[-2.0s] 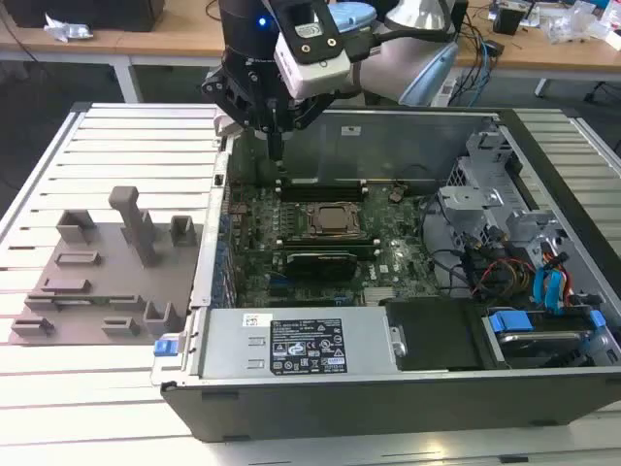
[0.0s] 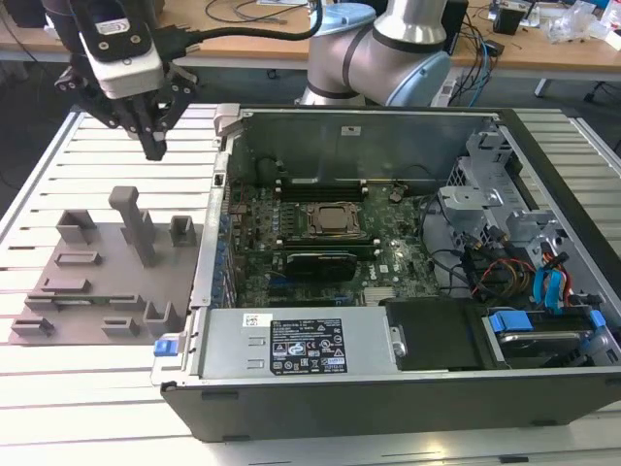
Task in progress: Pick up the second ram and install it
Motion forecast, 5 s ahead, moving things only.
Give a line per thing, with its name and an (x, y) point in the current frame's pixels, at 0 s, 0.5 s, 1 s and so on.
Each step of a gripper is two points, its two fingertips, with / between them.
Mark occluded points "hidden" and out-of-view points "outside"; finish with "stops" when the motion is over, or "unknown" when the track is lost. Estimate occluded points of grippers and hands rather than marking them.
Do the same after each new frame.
gripper: (160, 154)/(160, 154) (144, 154)/(144, 154) (130, 154)/(130, 154) (115, 155)/(115, 155) (95, 155)/(94, 155) (77, 156)/(77, 156) (58, 159)/(58, 159) (42, 168)/(42, 168) (38, 175)/(38, 175) (37, 181)/(36, 181) (34, 191)/(34, 191)

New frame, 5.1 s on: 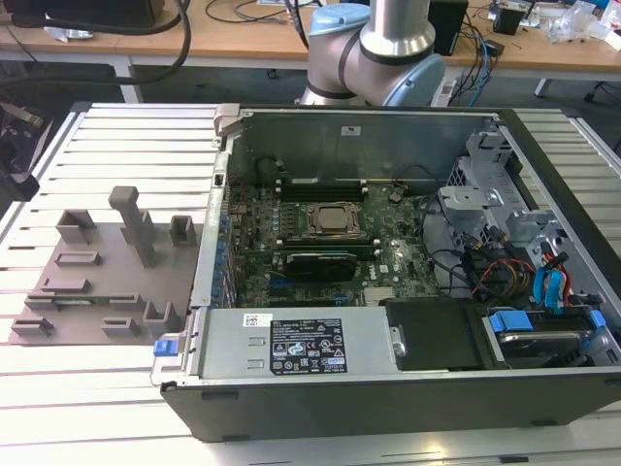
gripper: (33, 193)/(33, 193) (30, 203)/(29, 203) (24, 215)/(24, 215) (24, 216)/(24, 216) (24, 216)/(24, 216) (26, 212)/(26, 212) (34, 199)/(33, 199) stops

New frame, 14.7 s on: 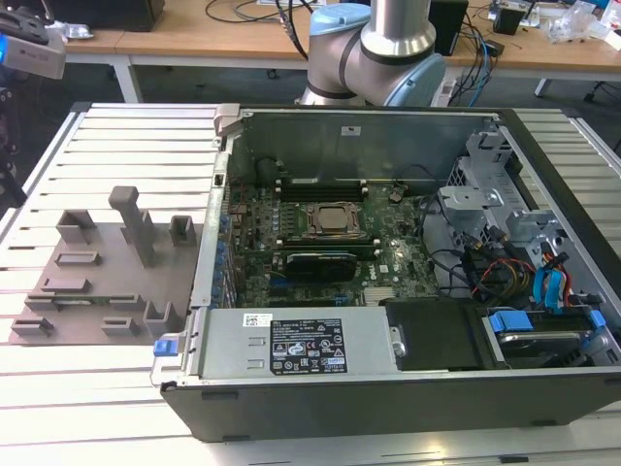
gripper: (20, 200)/(20, 200) (20, 200)/(20, 200) (22, 197)/(18, 204) (25, 191)/(16, 210) (30, 199)/(21, 218) (31, 201)/(22, 220) (33, 204)/(24, 222) (35, 206)/(26, 224) (36, 208)/(28, 227) (38, 212)/(30, 230) (40, 215)/(32, 233)

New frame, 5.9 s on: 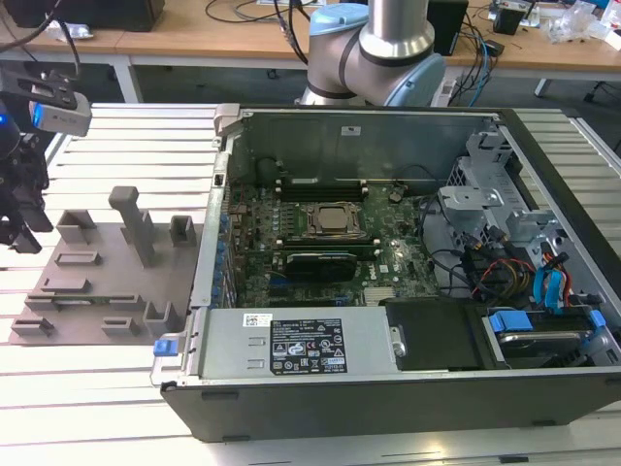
gripper: (47, 228)/(37, 247) (51, 234)/(40, 252) (58, 242)/(48, 260) (61, 246)/(51, 264) (63, 249)/(53, 267) (66, 254)/(57, 272) (68, 257)/(59, 275) (72, 263)/(64, 280) (75, 267)/(67, 285) (79, 272)/(71, 289) (85, 278)/(77, 295)

